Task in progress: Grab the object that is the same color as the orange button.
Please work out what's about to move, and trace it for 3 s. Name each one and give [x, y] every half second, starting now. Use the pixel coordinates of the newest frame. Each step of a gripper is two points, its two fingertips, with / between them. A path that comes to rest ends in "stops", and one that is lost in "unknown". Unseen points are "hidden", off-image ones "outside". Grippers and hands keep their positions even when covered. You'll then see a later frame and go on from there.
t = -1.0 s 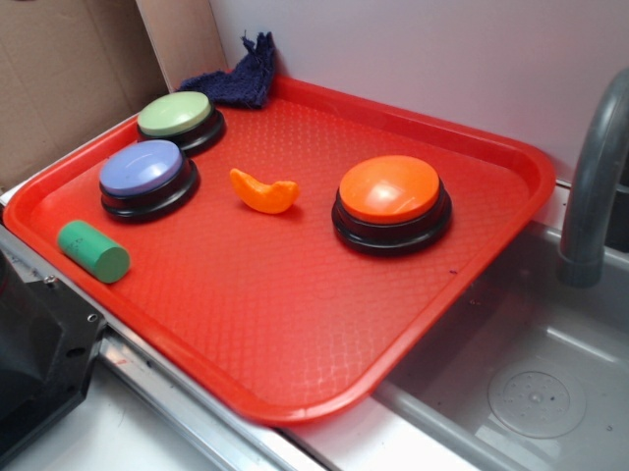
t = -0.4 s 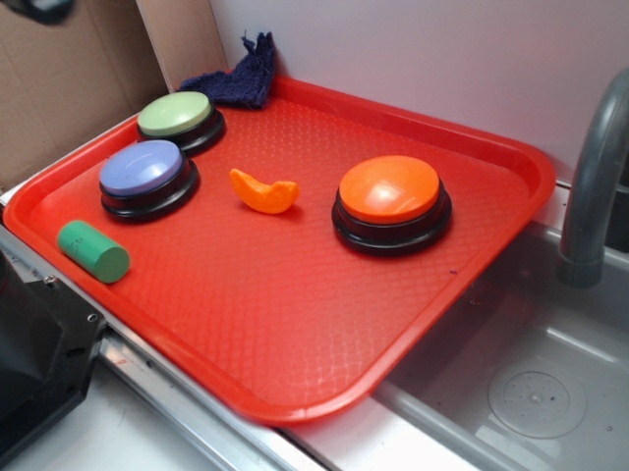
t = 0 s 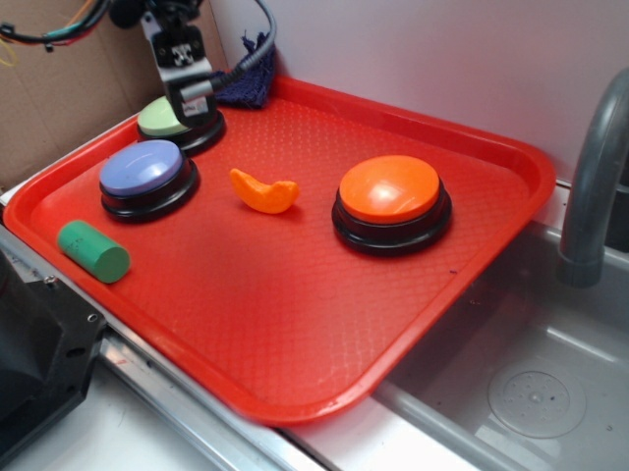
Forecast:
orange curved toy slice: [264, 193] [264, 193] [264, 193] [264, 193] [266, 195] [243, 159] [182, 90]
robot's right gripper: [186, 86]/[205, 119] [232, 140]/[230, 186] [234, 140]/[233, 186] [251, 166]/[251, 212] [265, 192]/[266, 235] [236, 180]/[238, 202] [154, 102]/[164, 121]

